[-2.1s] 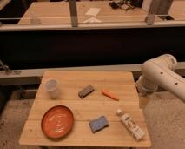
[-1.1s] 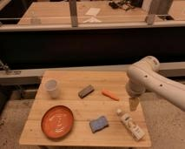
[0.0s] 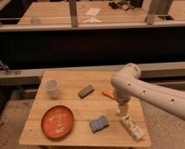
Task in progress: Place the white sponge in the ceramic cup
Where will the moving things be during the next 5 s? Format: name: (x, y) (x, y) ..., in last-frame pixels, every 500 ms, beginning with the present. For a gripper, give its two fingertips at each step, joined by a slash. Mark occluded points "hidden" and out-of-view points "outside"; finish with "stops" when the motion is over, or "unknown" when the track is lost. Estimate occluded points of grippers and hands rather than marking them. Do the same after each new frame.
robot's right gripper: (123, 116)/(113, 96) (119, 119)/(108, 99) (114, 121)/(102, 103) (112, 122)/(99, 105) (111, 123)/(97, 107) (110, 125)/(95, 109) (109, 127)/(94, 112) (108, 128)/(93, 113) (108, 130)/(93, 115) (108, 130)/(92, 116) (108, 131)/(92, 117)

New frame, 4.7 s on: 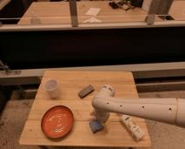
robot's right gripper: (108, 131)/(92, 116) (108, 131)/(92, 117) (108, 132)/(92, 118) (108, 132)/(92, 118) (105, 130)/(95, 121) (104, 127)/(97, 121) (103, 124)/(99, 120) (106, 126)/(95, 117) (106, 126)/(94, 116) (107, 126)/(95, 116) (108, 125)/(97, 116)

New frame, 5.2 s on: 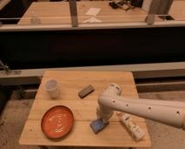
robot's right gripper: (106, 123)/(99, 118) (105, 121)/(99, 117) (105, 121)/(99, 116) (108, 123)/(94, 113) (108, 122)/(94, 113) (108, 123)/(94, 114) (109, 124)/(95, 115) stops

